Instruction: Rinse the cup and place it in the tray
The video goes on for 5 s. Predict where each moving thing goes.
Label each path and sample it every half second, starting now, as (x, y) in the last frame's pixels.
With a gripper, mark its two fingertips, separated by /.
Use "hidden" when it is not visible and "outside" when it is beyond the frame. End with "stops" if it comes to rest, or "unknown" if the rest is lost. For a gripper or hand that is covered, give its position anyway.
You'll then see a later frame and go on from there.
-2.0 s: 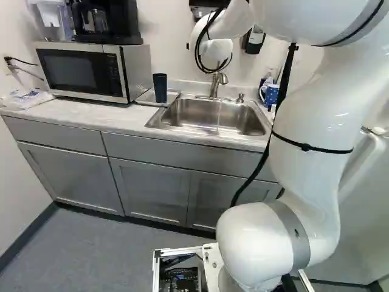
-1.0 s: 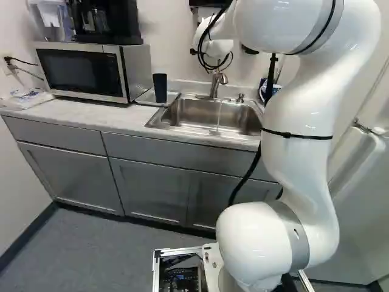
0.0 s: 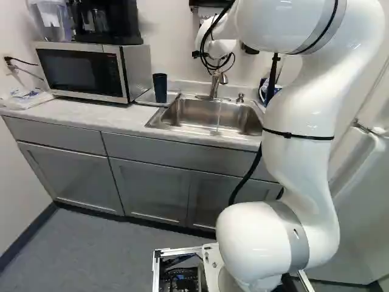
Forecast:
black gripper with red tips: (198, 55)/(224, 58) (197, 58)/(224, 61) (195, 60)/(222, 62) (194, 57)/(222, 60) (196, 56)/(224, 58) (201, 62)/(230, 64) (206, 75)/(235, 77) (211, 88)/(240, 91) (213, 99)/(242, 102) stops

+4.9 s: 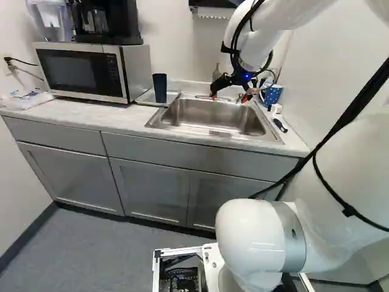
black gripper with red tips: (213, 100)/(242, 102) (213, 100)/(242, 102) (213, 100)/(242, 102) (213, 100)/(242, 102) (213, 100)/(242, 102) (213, 100)/(242, 102) (213, 100)/(242, 102) (213, 100)/(242, 102) (212, 103)/(241, 105) (211, 105)/(241, 108) (210, 110)/(239, 112)

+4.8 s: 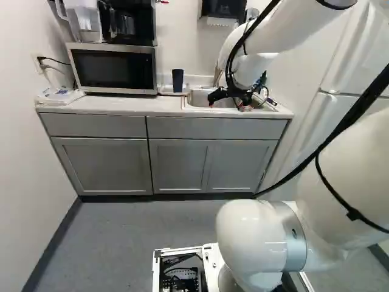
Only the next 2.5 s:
black gripper with red tips: (211, 107)/(240, 109) (209, 113)/(239, 116) (207, 119)/(237, 122) (204, 123)/(236, 126) (201, 127)/(234, 130) (199, 131)/(234, 134)

